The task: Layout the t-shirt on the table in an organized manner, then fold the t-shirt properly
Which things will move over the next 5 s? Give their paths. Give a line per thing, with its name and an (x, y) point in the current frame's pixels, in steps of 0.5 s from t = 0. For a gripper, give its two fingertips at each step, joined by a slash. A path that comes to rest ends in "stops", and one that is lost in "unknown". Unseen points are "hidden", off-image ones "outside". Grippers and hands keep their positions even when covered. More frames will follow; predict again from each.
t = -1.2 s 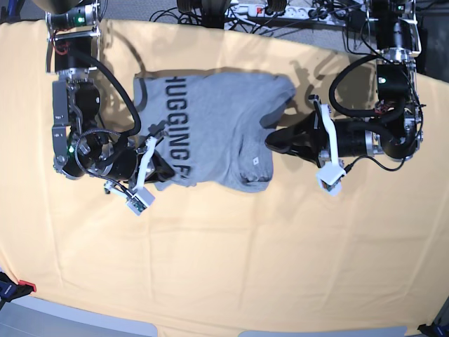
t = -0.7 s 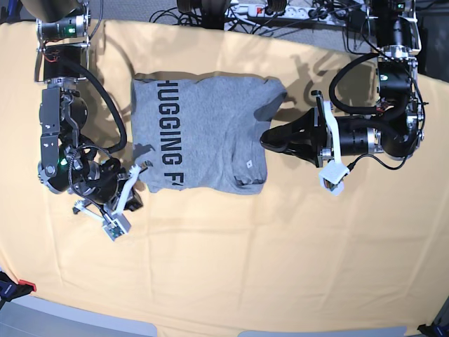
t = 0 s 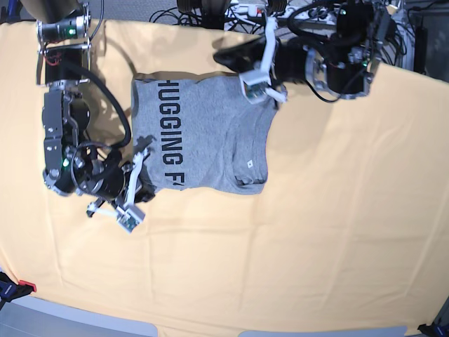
grey printed t-shirt: (203, 133) (203, 131) (203, 128) (194, 133) (191, 138) (194, 138) (201, 127) (201, 124) (201, 124) (200, 122) (200, 118)
robot's left gripper: (219, 57)/(219, 57) (220, 54)/(220, 54) (231, 73)/(231, 72) (241, 116)/(241, 116) (249, 174)/(249, 174) (298, 220)/(297, 220) (305, 184)/(305, 184) (299, 185)/(299, 185) (297, 106)/(297, 106) (252, 83)/(252, 82) (247, 67)/(247, 67)
robot's right gripper: (158, 195)/(157, 196) (161, 196)/(161, 196) (157, 171)/(157, 172) (141, 143)/(140, 144) (139, 100)/(138, 101) (133, 126)/(133, 127) (163, 84)/(163, 84) (129, 114)/(128, 115) (113, 115)/(112, 115) stops

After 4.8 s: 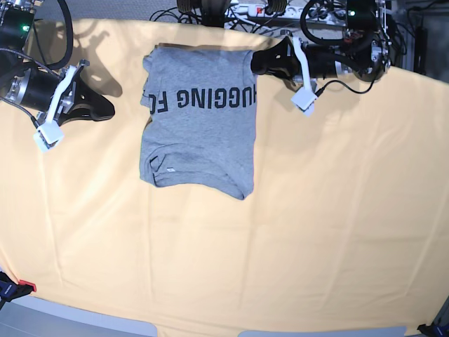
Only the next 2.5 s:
robot's left gripper: (249, 66)/(249, 66) (248, 74)/(248, 74) (284, 70)/(284, 69) outside outside outside
robot's right gripper: (113, 115)/(113, 116) (96, 123)/(96, 124) (54, 79)/(54, 79) outside outside outside

